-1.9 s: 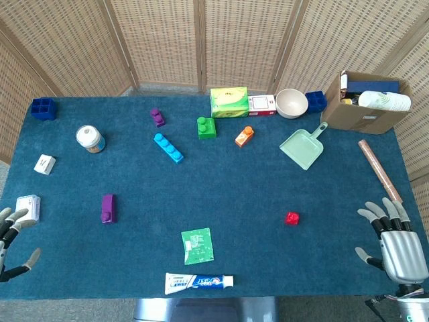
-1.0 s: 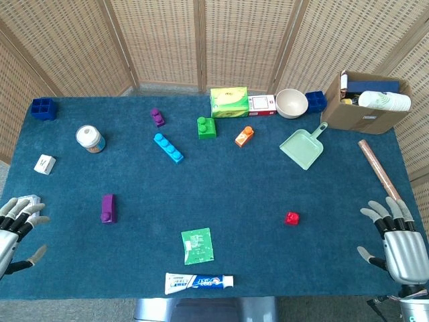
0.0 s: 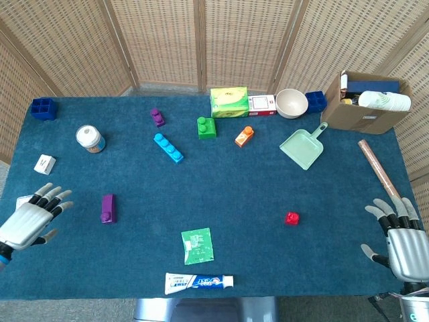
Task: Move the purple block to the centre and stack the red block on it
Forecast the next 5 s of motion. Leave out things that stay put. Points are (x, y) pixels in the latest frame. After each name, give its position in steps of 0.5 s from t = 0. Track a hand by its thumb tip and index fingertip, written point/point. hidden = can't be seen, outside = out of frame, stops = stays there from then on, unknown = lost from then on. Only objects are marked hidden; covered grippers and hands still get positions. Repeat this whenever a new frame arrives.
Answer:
long purple block: (109, 208) (109, 208) (109, 208) (109, 210) (112, 209) (128, 206) (152, 208) (178, 210) (208, 212) (223, 217) (225, 216)
left robot hand: (57, 230)/(73, 203) (78, 222)/(96, 195) (96, 218)/(112, 197) (103, 218)/(115, 203) (108, 217)/(117, 203) (122, 214)/(132, 200) (145, 215)/(157, 203) (171, 215)/(185, 204) (200, 215)/(215, 207) (214, 220)/(231, 215) (214, 215)/(243, 205)
right robot hand: (362, 245)/(365, 208) (367, 246)/(372, 209) (377, 248)/(384, 210) (381, 249)/(389, 212) (384, 250)/(393, 214) (384, 250)/(392, 213) (386, 250)/(395, 214) (388, 251)/(399, 216) (387, 252)/(399, 216) (390, 253)/(402, 217) (392, 252)/(405, 217)

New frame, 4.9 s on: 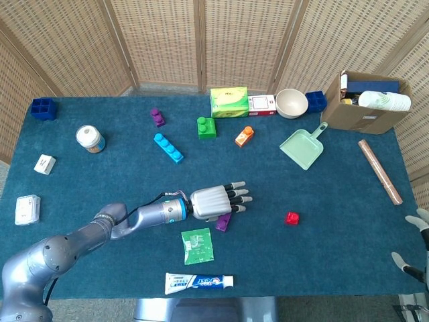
left robot hand: (217, 218)/(245, 209) (205, 205)/(235, 190) (164, 196)/(191, 172) (92, 210)/(110, 177) (42, 233)/(51, 195) (34, 241)/(39, 203) (39, 242)/(45, 205) (41, 241)/(47, 204) (43, 240)/(48, 204) (45, 241)/(51, 204) (47, 241)/(54, 205)
right robot hand: (393, 253)/(406, 217) (391, 250)/(403, 214) (374, 244)/(380, 210) (339, 242)/(335, 210) (308, 242)/(299, 211) (294, 237)/(283, 205) (287, 232)/(278, 203) (286, 230)/(279, 206) (287, 227)/(281, 206) (287, 225)/(282, 208) (288, 225)/(284, 209)

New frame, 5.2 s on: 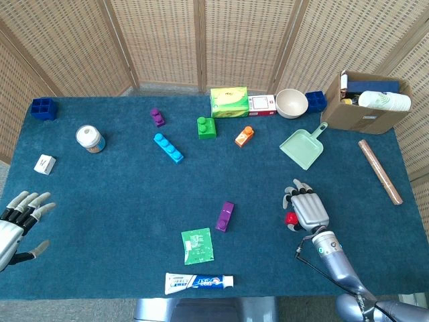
small red block: (292, 218) (292, 218) (291, 217) (291, 216) (293, 216) (294, 217) (294, 217) (291, 217) (283, 219) (265, 220) (244, 222)
right robot hand: (289, 225)/(285, 209) (288, 224)/(287, 213) (286, 223)/(286, 213) (286, 223)/(287, 212) (289, 222)/(289, 211) (291, 224)/(290, 210) (293, 224)/(291, 211) (290, 224)/(289, 212) (283, 226)/(281, 213) (265, 228)/(262, 215) (246, 230)/(240, 218)

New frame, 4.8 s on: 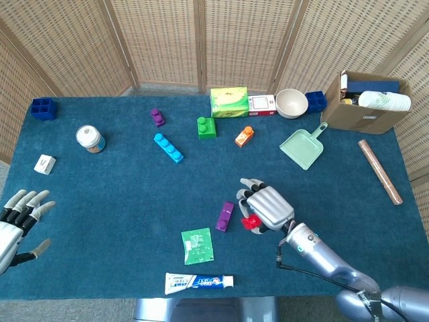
small red block: (251, 222) (234, 223) (224, 225) (223, 224) (222, 225) (221, 225) (222, 224) stops
left robot hand: (50, 240)/(56, 203) (49, 240)/(53, 204) (47, 240)/(50, 204) (46, 241)/(48, 204) (45, 241)/(47, 204) (44, 241)/(46, 205) (43, 241)/(45, 206) (43, 240)/(45, 205) (42, 244)/(44, 207) (38, 250)/(39, 214) (36, 258)/(36, 223)
right robot hand: (252, 229)/(247, 217) (236, 231)/(229, 219) (226, 232)/(219, 221) (226, 231)/(218, 220) (226, 232)/(218, 221) (226, 232)/(217, 222) (227, 230)/(216, 219) (230, 227)/(211, 209) (259, 210)/(246, 186) (301, 203)/(296, 177) (342, 217)/(344, 193)

